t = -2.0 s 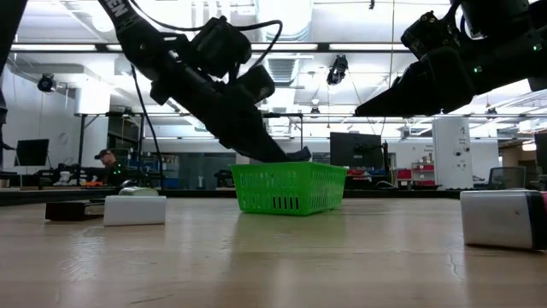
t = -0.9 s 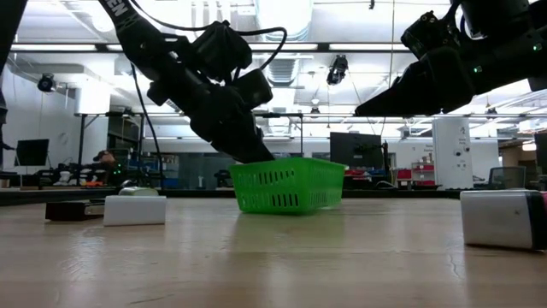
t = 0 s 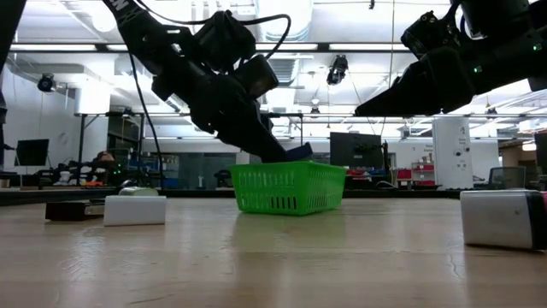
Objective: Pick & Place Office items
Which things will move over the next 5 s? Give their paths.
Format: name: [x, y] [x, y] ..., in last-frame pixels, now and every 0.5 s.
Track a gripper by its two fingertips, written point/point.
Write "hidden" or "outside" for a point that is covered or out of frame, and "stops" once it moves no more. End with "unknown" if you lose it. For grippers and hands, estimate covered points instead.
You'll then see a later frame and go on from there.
dark power adapter: [295, 155] [272, 202] stops
robot's left gripper: [291, 162]/[286, 160] [292, 162]/[283, 159] [306, 140]/[297, 138] [288, 116]/[276, 114] [269, 97]/[256, 92] [260, 109]/[246, 105] [257, 104]/[242, 102] [226, 68]/[205, 64] [212, 55]/[184, 53] [204, 46]/[171, 44] [202, 45]/[167, 41]
robot's right gripper: [356, 113]/[355, 114] [356, 113]/[355, 115] [357, 114]/[355, 116] [378, 154]/[373, 154] [414, 134]/[402, 137] [421, 147]/[440, 162] [443, 144]/[472, 162] [537, 165]/outside [508, 176]/outside [545, 172]/outside [486, 187]/outside

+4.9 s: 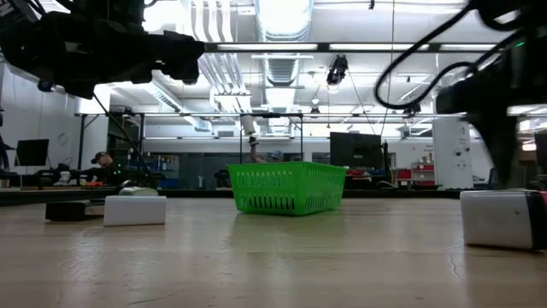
flat white adapter: hidden hidden hidden hidden hidden hidden hidden [458, 201] [438, 198] [421, 197] [413, 187]
robot's left gripper: [203, 46]/[168, 42] [193, 45]/[152, 39] [188, 42]/[144, 35] [188, 44]/[144, 37] [187, 45]/[143, 38] [187, 45]/[143, 38] [187, 46]/[143, 39] [186, 49]/[141, 42] stops
robot's right gripper: [506, 184]/outside [479, 198]/outside [495, 216]/outside [495, 221]/outside [509, 225]/[543, 226] [510, 227]/[540, 227] [504, 227]/[531, 226] [453, 208]/[473, 210] [415, 198]/[431, 200] [405, 194]/[419, 195] [397, 180]/[410, 180]

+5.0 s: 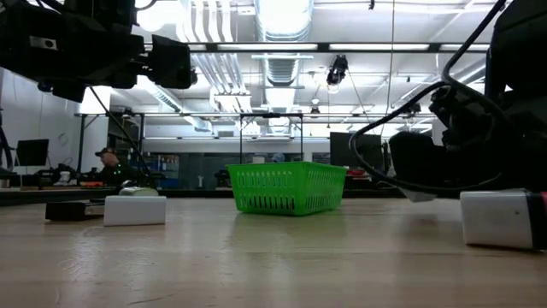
flat white adapter: [413, 187] [403, 146] [409, 120] [432, 89] [355, 104] [297, 126] [292, 142] [295, 174] [294, 184] [293, 187] [292, 189]
robot's left gripper: [186, 52]/[141, 43] [189, 55]/[146, 47] [189, 56]/[147, 48] [190, 56]/[148, 48] [193, 58]/[153, 50] [192, 61]/[152, 53] [192, 62]/[152, 55] [194, 65]/[155, 57] [194, 65]/[155, 57] [195, 69]/[158, 61] [198, 92]/[165, 87]
robot's right gripper: [397, 180]/[410, 180] [388, 142]/[400, 142] [394, 114]/[404, 117] [423, 80]/[429, 88] [342, 101]/[354, 101] [269, 128]/[279, 130] [283, 140]/[286, 144] [294, 171]/[296, 173] [292, 175]/[295, 179] [281, 166]/[285, 167] [270, 137]/[271, 142]

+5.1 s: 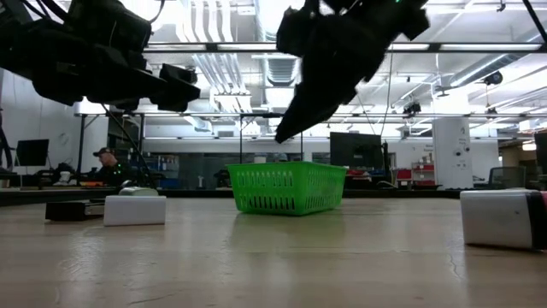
white wall charger with black end: [503, 220] [503, 220] [503, 220] [503, 220] [503, 220] [503, 220] [496, 218] [483, 216] [473, 212] [428, 193] [348, 136]
robot's right gripper: [278, 132]/[278, 139] [342, 119]/[339, 134] [386, 100]/[383, 123] [459, 94]/[447, 128] [502, 111]/[476, 156] [534, 227]/[500, 231] [511, 238]/[486, 237] [486, 236]/[475, 234] [480, 233]/[469, 232] [428, 212]/[421, 214] [325, 149]/[327, 154]

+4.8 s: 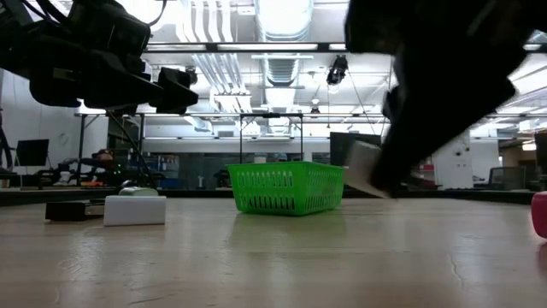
white wall charger with black end: [376, 171] [306, 84] [263, 33] hidden hidden [245, 25] [241, 77] [253, 98] [260, 115] [267, 133] [269, 158]
robot's right gripper: [373, 185]/[371, 188] [275, 96]/[282, 103] [252, 15]/[254, 32] outside outside [235, 25]/[232, 38] [231, 77]/[233, 83] [246, 98]/[248, 102] [244, 120]/[248, 123] [262, 135]/[265, 138] [262, 162]/[265, 165]

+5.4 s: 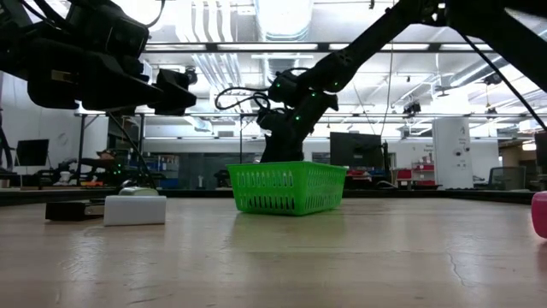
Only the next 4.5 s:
robot's left gripper: [194, 101]/[160, 97] [194, 101]/[160, 97] [194, 101]/[160, 97] [193, 105]/[160, 102] [191, 108]/[158, 106] [192, 107]/[161, 104] [196, 103]/[167, 99] [196, 105]/[167, 100] [185, 140]/[154, 132] [156, 162]/[117, 152]
robot's right gripper: [258, 172]/[261, 175] [258, 172]/[261, 175] [254, 170]/[264, 176] [225, 138]/[234, 143] [202, 106]/[209, 110] [239, 69]/[247, 74] [288, 53]/[292, 61] [339, 16]/[331, 29] [384, 17]/[371, 33] [386, 22]/[373, 37]

